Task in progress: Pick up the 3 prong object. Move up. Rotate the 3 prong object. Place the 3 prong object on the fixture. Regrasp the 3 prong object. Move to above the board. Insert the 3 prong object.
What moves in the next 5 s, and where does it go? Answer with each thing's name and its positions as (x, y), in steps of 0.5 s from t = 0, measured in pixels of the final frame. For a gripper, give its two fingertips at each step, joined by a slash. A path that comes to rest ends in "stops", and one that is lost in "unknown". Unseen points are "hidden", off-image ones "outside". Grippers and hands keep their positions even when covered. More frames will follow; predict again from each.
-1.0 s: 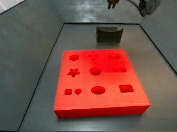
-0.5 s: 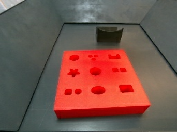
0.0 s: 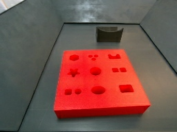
brown three-prong object: hidden hidden (89, 0) (88, 3) (87, 7) (92, 14) (94, 23) (94, 28) (95, 32) (95, 35) (95, 37)
gripper: outside outside outside outside outside (103, 10)/(89, 8) (103, 22)/(91, 20) (104, 26)/(93, 22) (103, 30)/(93, 26) (102, 36)/(94, 32) (102, 39)/(94, 34)

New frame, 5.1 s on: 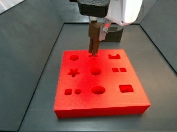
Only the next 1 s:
brown three-prong object: (95, 37) (95, 41) (94, 44)
gripper: (101, 39)/(94, 34) (101, 43)/(94, 38) (101, 46)/(94, 42)

